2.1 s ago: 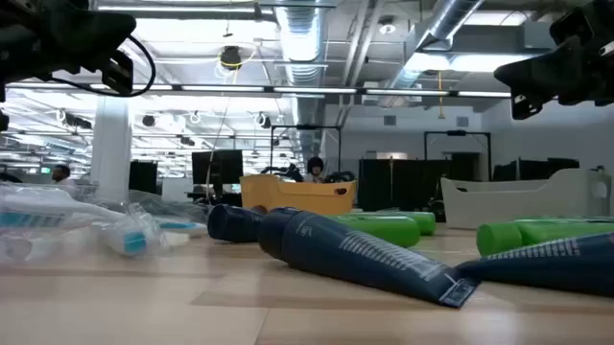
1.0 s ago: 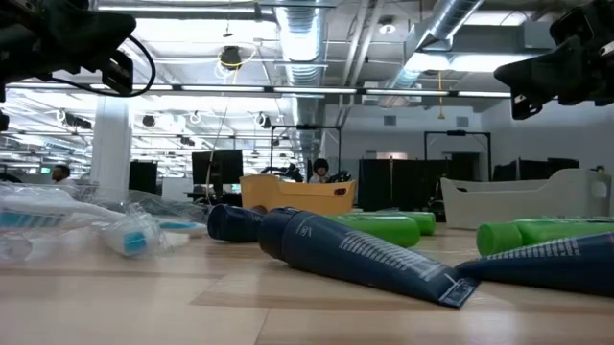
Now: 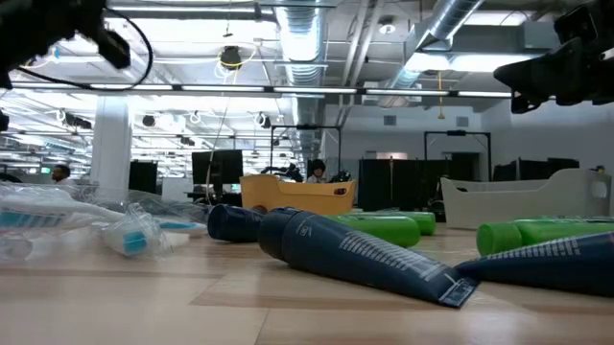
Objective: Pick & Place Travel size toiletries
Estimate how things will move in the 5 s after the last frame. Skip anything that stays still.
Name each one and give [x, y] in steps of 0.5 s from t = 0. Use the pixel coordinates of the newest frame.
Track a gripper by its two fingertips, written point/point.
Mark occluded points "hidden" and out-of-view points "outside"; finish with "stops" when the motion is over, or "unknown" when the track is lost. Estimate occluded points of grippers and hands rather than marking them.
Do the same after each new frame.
wrapped blue and white toothbrush: [101, 218] [101, 218] [101, 218] [101, 218] [101, 218] [101, 218] [101, 218] [101, 218] [101, 218] [106, 216] [169, 179]
robot's left gripper: outside outside [269, 37]/[271, 25] [253, 142]/[267, 129] [235, 85]/[242, 77] [186, 88]/[178, 74] [205, 125]/[196, 100] [181, 190]/[189, 176] [167, 226]/[181, 220] [164, 232]/[174, 231] [228, 139]/[229, 139]

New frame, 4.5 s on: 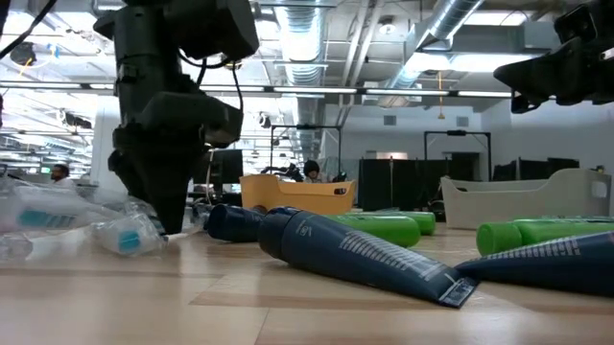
wrapped blue and white toothbrush: [106, 216] [169, 179] [232, 142] [284, 120] [293, 159] hidden hidden hidden hidden hidden hidden
robot's left gripper: [164, 232]/[174, 231] [228, 139]/[229, 139] [274, 94]/[274, 94] [305, 108]/[305, 108] [311, 151]/[312, 151] [314, 156]/[317, 157] [273, 87]/[285, 77] [210, 73]/[190, 48] [190, 115]/[136, 89] [167, 170]/[106, 155] [153, 226]/[84, 227]

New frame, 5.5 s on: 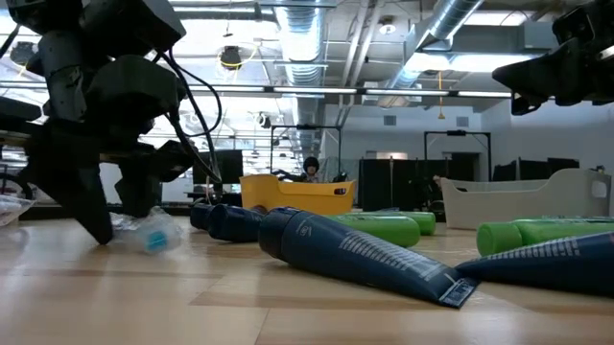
wrapped teal-bristled toothbrush: [137, 231] [163, 162] [220, 137] [286, 123] [291, 161] hidden hidden hidden hidden hidden hidden
robot's left gripper: [142, 241]/[108, 244] [150, 193]/[145, 192] [266, 70]/[266, 69] [294, 122]/[294, 121] [293, 171]/[294, 171] [298, 158]/[303, 157] [217, 100]/[228, 92] [68, 134]/[84, 125] outside outside outside

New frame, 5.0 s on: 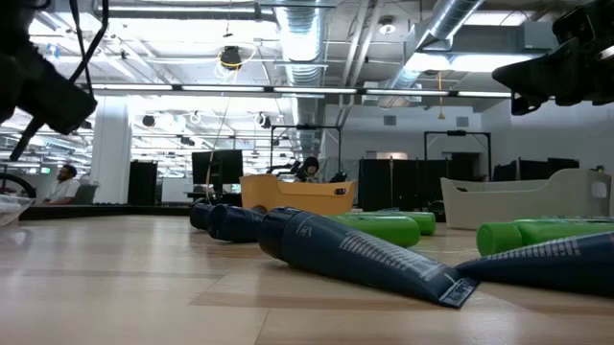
wrapped pink toothbrush: [5, 210] [12, 211] [35, 203] [125, 155] [214, 107] [276, 101] [288, 144] [287, 147] hidden hidden hidden
robot's left gripper: outside outside outside [49, 96]/[50, 95] [261, 44]/[261, 43] [284, 102]/[284, 102] [286, 156]/[287, 156] [280, 157]/[282, 158] [270, 134]/[276, 134] [185, 90]/[153, 66] [45, 162]/outside

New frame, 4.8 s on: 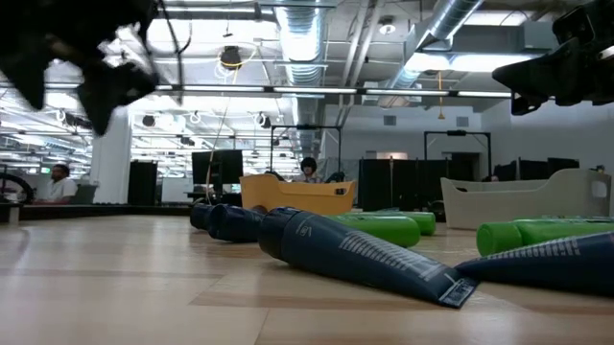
wrapped grey toothbrush: hidden hidden hidden hidden [45, 211] [211, 119] [264, 133] [308, 147] [312, 162] hidden hidden
robot's left gripper: [99, 136]/[44, 113] outside outside outside outside [209, 128]/[210, 126] [278, 108]/[279, 108] [305, 153]/[307, 154] [301, 163]/[304, 165] [294, 132]/[305, 131] outside
robot's right gripper: [493, 75]/[493, 75] [493, 75]/[493, 75] [493, 75]/[493, 75] [493, 75]/[493, 75] [493, 75]/[493, 75] [493, 75]/[493, 75] [493, 75]/[493, 75] [493, 75]/[493, 75] [493, 75]/[493, 75] [493, 70]/[493, 70] outside

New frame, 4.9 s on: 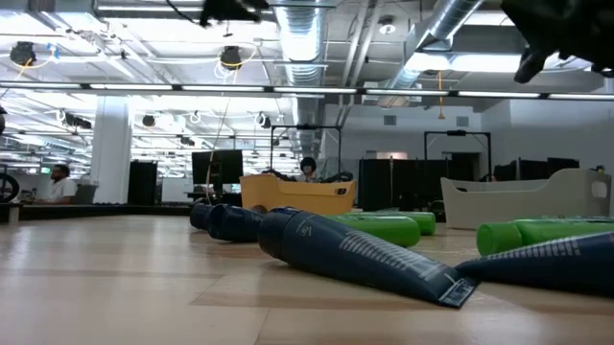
dark blue tube: hidden hidden hidden hidden hidden hidden hidden hidden [398, 115] [518, 62] hidden
robot's left gripper: [259, 18]/[268, 7] outside [192, 34]/[192, 34] [175, 58]/[175, 58] [164, 73]/[164, 73] [165, 86]/[165, 86] [166, 86]/[166, 86] [166, 86]/[166, 86] [166, 85]/[166, 85] stops
robot's right gripper: [503, 0]/[503, 0] [468, 12]/[468, 12] [436, 54]/[438, 64] [419, 115]/[424, 124] [379, 169]/[383, 172] [383, 224]/[383, 222] [375, 223]/[375, 222] [374, 203]/[373, 203] [405, 107]/[408, 114] [586, 34]/[587, 49] outside

